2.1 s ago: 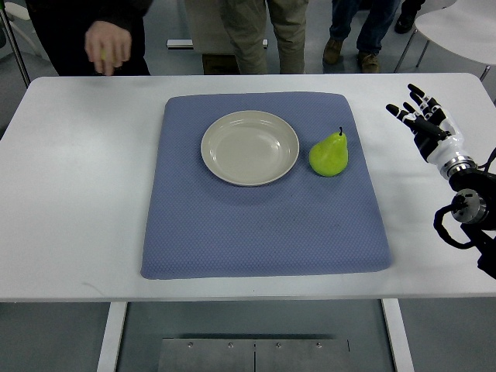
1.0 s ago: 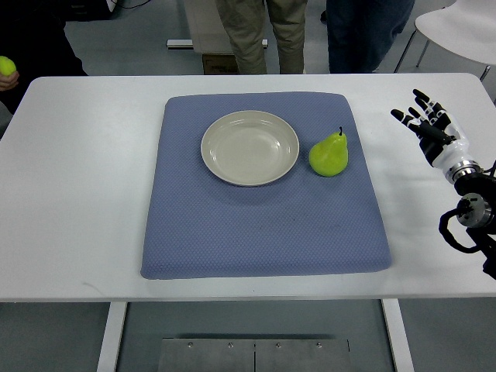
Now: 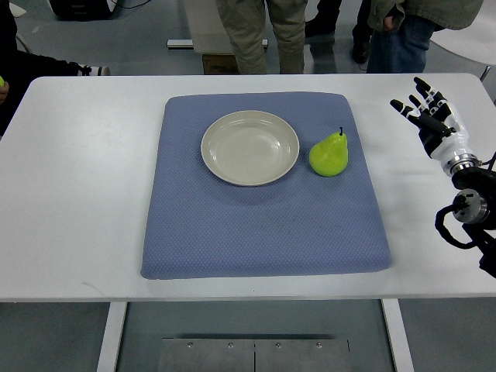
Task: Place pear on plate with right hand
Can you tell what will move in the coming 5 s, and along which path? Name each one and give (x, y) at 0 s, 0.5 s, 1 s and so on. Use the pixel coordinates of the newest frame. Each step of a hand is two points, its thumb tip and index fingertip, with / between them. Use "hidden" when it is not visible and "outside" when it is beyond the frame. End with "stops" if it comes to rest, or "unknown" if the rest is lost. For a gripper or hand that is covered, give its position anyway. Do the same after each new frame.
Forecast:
green pear: (329, 155) (329, 155) (329, 155) (329, 155) (329, 155) (329, 155) (328, 154) (327, 155) (326, 157) (325, 158) (319, 131)
five-fingered robot hand: (391, 102)/(415, 78) (368, 103)/(390, 75) (348, 115)/(365, 78) (330, 142)/(341, 101) (320, 159)/(328, 116) (314, 167)/(321, 125) (313, 166)/(318, 130) (312, 164)/(317, 132) (311, 166)/(316, 134) (310, 169)/(315, 136) (303, 142)/(307, 108)

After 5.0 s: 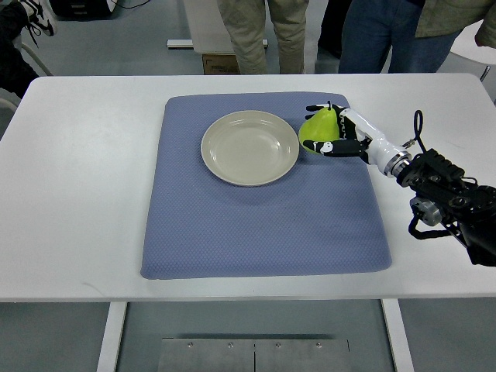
green pear: (319, 131) (295, 122) (270, 114) (260, 118) (259, 132) (259, 141) (258, 146) (255, 150) stops
five-fingered robot hand: (304, 143)/(308, 109) (280, 137)/(281, 100) (255, 132)/(254, 92) (246, 136)/(243, 96) (244, 150)/(241, 111) (244, 158)/(242, 120) (246, 160)/(243, 117) (247, 163)/(244, 114) (247, 164)/(244, 114) (271, 154)/(270, 105) (304, 134)/(311, 88)

